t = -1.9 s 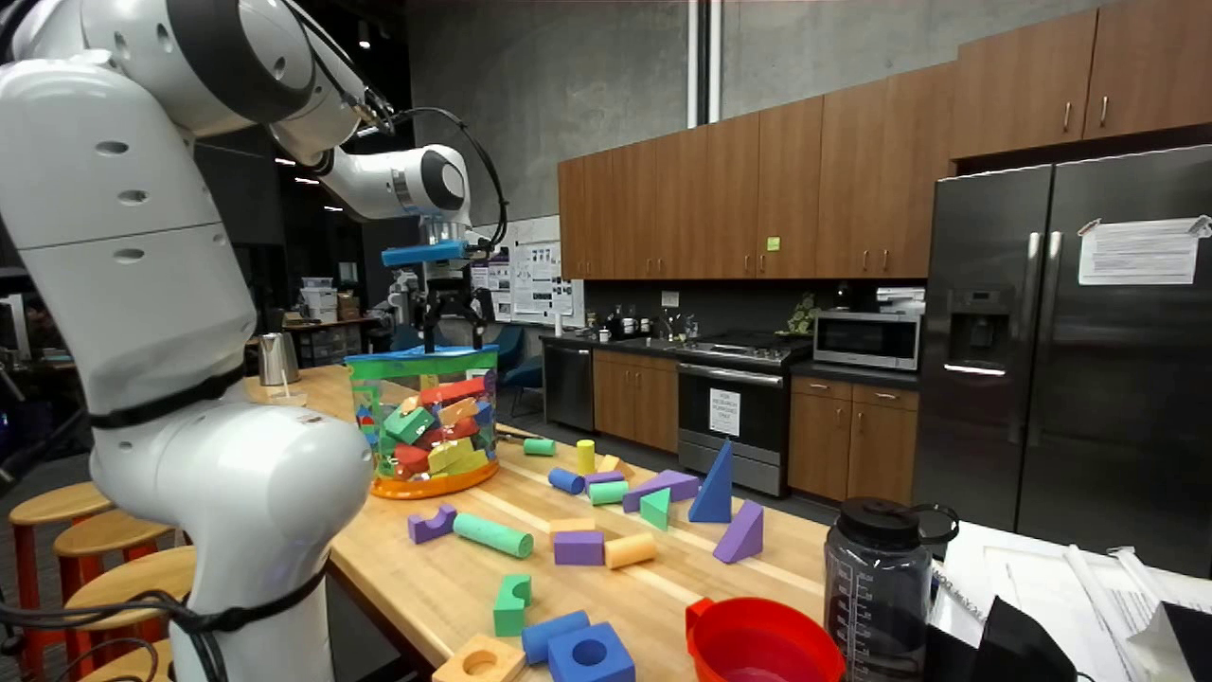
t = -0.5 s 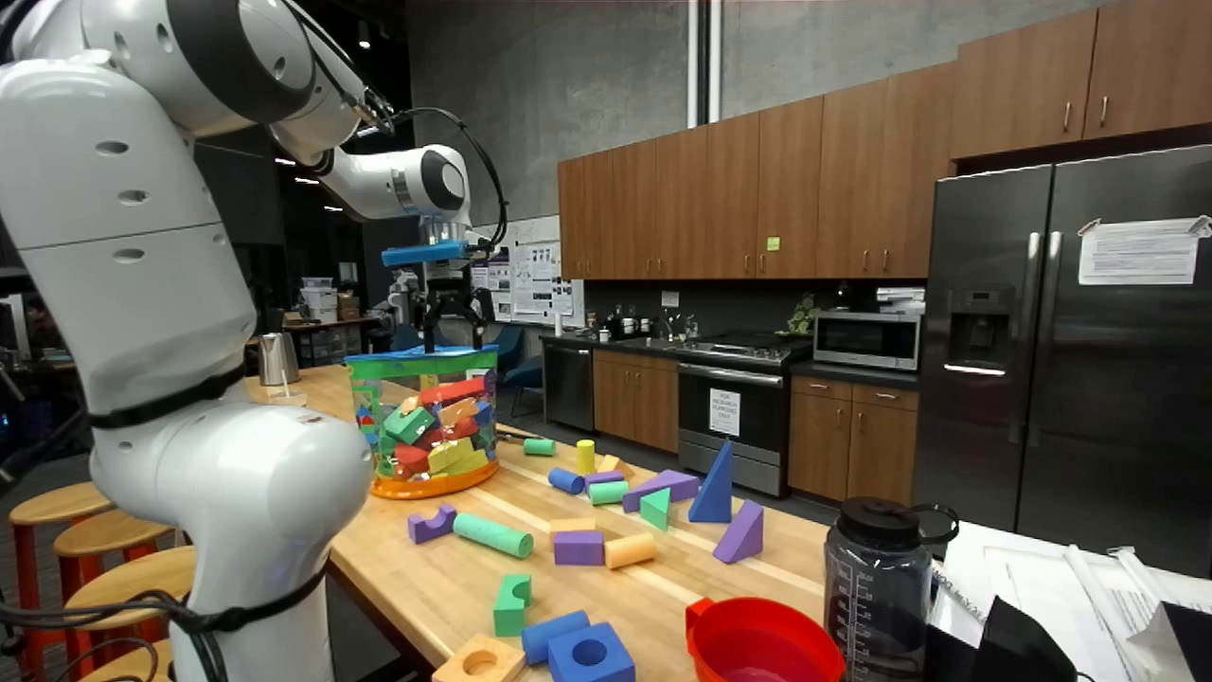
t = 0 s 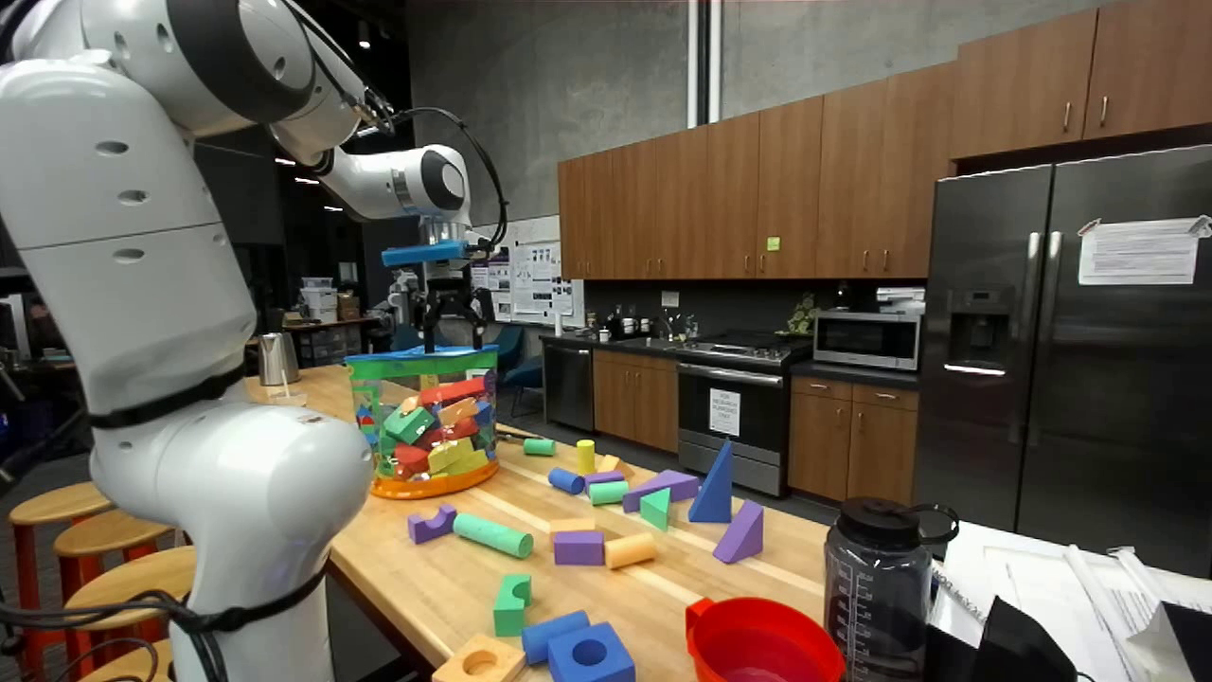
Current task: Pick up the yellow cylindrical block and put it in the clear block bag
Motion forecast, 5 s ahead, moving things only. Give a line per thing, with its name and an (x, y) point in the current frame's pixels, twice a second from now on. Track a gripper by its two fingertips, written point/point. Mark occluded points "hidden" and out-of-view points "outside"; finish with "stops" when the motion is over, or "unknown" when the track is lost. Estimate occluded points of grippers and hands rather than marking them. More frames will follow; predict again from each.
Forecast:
gripper: (478, 351)/(433, 354) (478, 351)/(433, 354) (495, 330)/(453, 332) (537, 302)/(499, 302) (533, 302)/(495, 302) (521, 311)/(483, 310) (540, 343)/(504, 341) (589, 364)/(554, 364) (598, 388)/(564, 390) (588, 397)/(553, 399) (586, 396)/(550, 399)

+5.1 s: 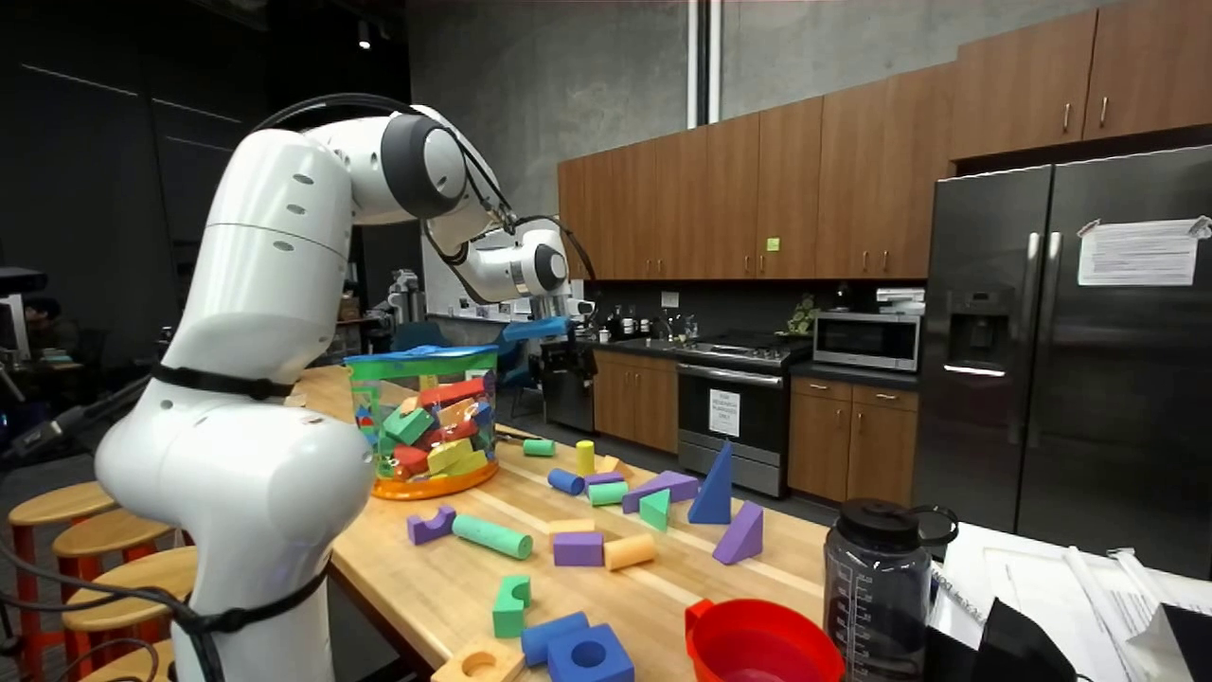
yellow cylindrical block: (585, 457) (585, 457) (585, 457) (585, 457) (585, 457) (587, 457) (593, 457) (591, 458) (580, 436) (567, 407) (532, 353)
gripper: (585, 398)/(550, 400) (586, 432)/(551, 433) (593, 444)/(560, 443) (606, 439)/(573, 440) (603, 443)/(570, 444) (610, 453)/(578, 453) (604, 452)/(589, 453) (604, 453)/(589, 453) (600, 440)/(585, 443) (590, 415)/(575, 419) (538, 336)/(523, 340)

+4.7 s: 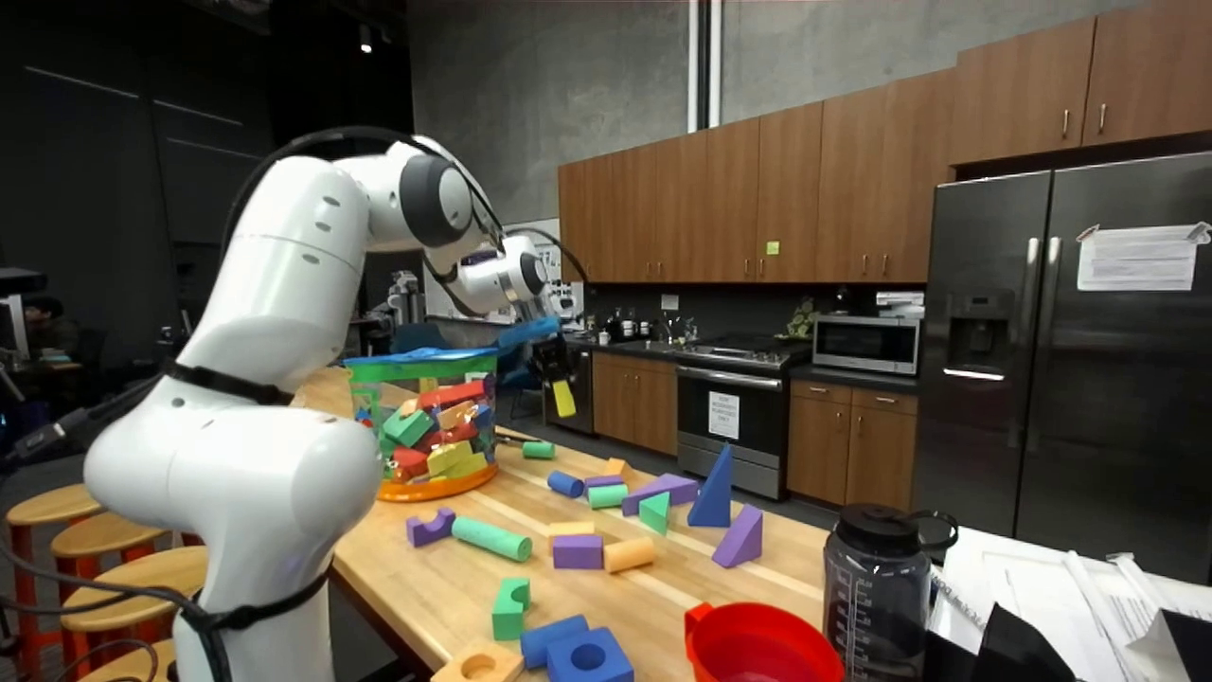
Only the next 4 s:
yellow cylindrical block: (562, 398) (516, 330) (477, 330) (440, 340) (434, 370) (430, 400) stops
gripper: (574, 388)/(559, 391) (526, 321)/(510, 325) (488, 322)/(472, 324) (450, 334)/(433, 335) (460, 345)/(428, 347) (476, 328)/(437, 330) (531, 315)/(495, 314) (608, 337)/(574, 339) (650, 368)/(616, 379)

